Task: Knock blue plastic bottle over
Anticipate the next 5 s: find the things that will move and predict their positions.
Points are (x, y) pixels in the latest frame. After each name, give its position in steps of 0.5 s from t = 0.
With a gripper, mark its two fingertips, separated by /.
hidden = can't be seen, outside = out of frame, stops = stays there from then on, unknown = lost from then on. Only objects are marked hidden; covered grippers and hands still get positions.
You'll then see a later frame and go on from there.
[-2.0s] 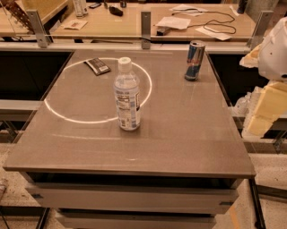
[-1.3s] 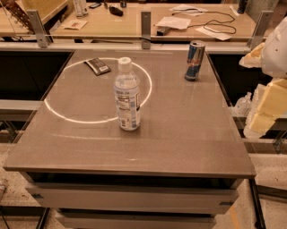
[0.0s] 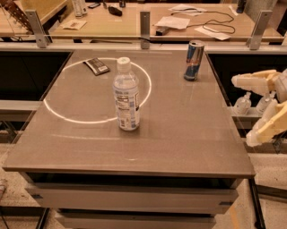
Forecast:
robot gripper: (233, 81)/(249, 141) (223, 87)/(234, 150) (218, 89)/(222, 149) (215, 88)/(212, 144) (199, 86)/(194, 140) (176, 80)/(171, 132) (162, 76)/(155, 127) (151, 77)/(143, 124) (139, 79)/(132, 125) (130, 82)/(123, 124) (126, 85)/(119, 117)

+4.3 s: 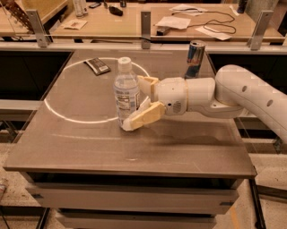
clear plastic water bottle with white cap: (127, 96) (127, 96) (126, 96) (132, 92) (154, 77) (164, 68) (167, 66) (166, 68) (168, 70) (169, 75) (166, 76)
robot gripper: (131, 81)/(124, 126) (127, 84)/(120, 119) (123, 87)/(116, 112) (127, 85)/(120, 103) (147, 71)/(141, 91) (158, 59)/(152, 87) (160, 53)/(156, 86) (158, 51)/(157, 88) (154, 52)/(160, 89) (151, 63)/(165, 94) (147, 68)/(166, 95)

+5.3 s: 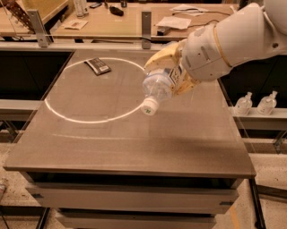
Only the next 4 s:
clear plastic water bottle with white cap: (163, 77) (162, 78) (160, 82) (158, 86) (161, 93) (160, 101) (159, 107) (158, 111) (157, 112)
robot gripper: (144, 70)/(165, 94) (142, 73)/(166, 95) (141, 80)/(166, 98) (139, 89)/(167, 101) (142, 95)/(169, 107) (143, 102)/(170, 112) (143, 108)/(171, 117) (141, 112)/(170, 120) (139, 113)/(170, 120)

